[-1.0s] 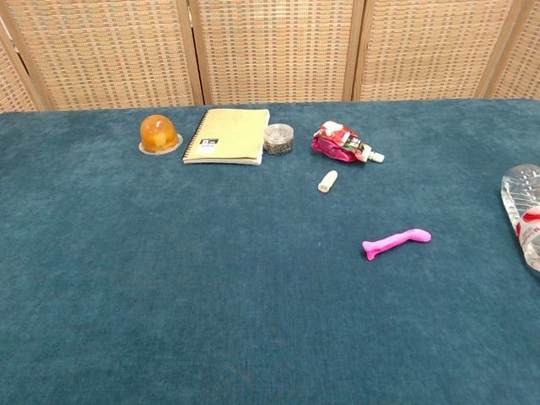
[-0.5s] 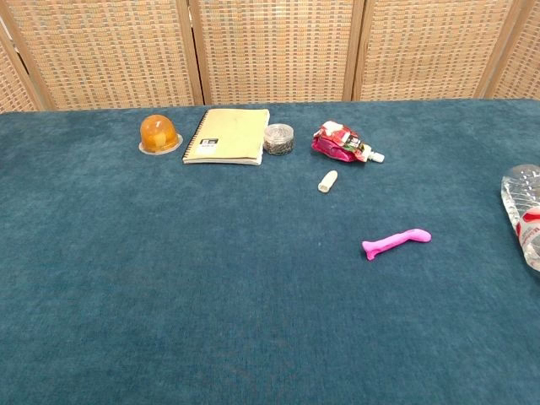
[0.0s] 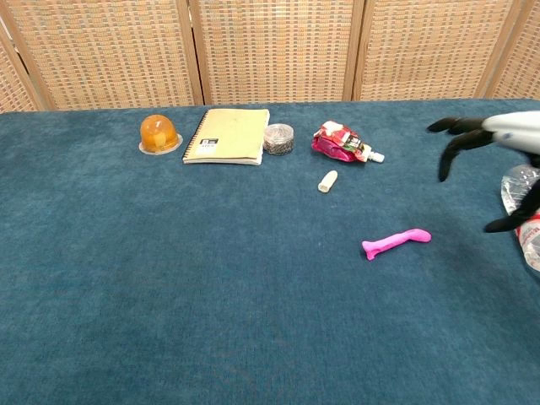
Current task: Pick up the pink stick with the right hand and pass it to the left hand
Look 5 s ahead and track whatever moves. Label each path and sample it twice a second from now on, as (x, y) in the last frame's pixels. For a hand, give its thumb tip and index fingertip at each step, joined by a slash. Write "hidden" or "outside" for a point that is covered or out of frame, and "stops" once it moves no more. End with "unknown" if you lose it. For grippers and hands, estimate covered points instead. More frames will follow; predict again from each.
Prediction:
pink putty stick: (397, 241) (397, 241) (397, 241) (397, 241) (396, 243) (381, 228) (344, 189) (289, 149) (253, 154) (255, 154) (258, 155)
left robot hand: outside outside outside outside outside outside outside (90, 143)/(133, 46) (183, 154)/(224, 86) (219, 162)/(241, 124) (233, 155)/(246, 130)
right robot hand: (486, 229)/(442, 180) (412, 235)/(390, 213) (417, 247)/(400, 231) (415, 245)/(406, 233) (411, 244)/(408, 236) (398, 230)/(396, 223) (364, 197)/(365, 189) (305, 159)/(307, 152) (272, 163)/(275, 157) stops

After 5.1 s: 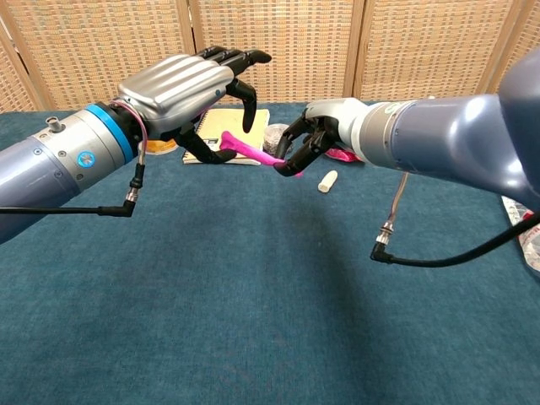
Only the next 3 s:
pink putty stick: (258, 155) (256, 156) (257, 155) (259, 154) (260, 154) (250, 143) (235, 126)
left robot hand: (235, 154)/(246, 131) (237, 157)/(248, 138) (238, 159)/(244, 143) (239, 156)/(243, 142) (239, 153)/(242, 142) (223, 138)/(224, 128) (197, 115)/(199, 105)
right robot hand: (275, 166)/(278, 159) (273, 168)/(278, 161) (277, 165)/(280, 158) (279, 165)/(282, 158) (280, 166)/(283, 159) (291, 163)/(293, 157) (309, 159)/(310, 153)

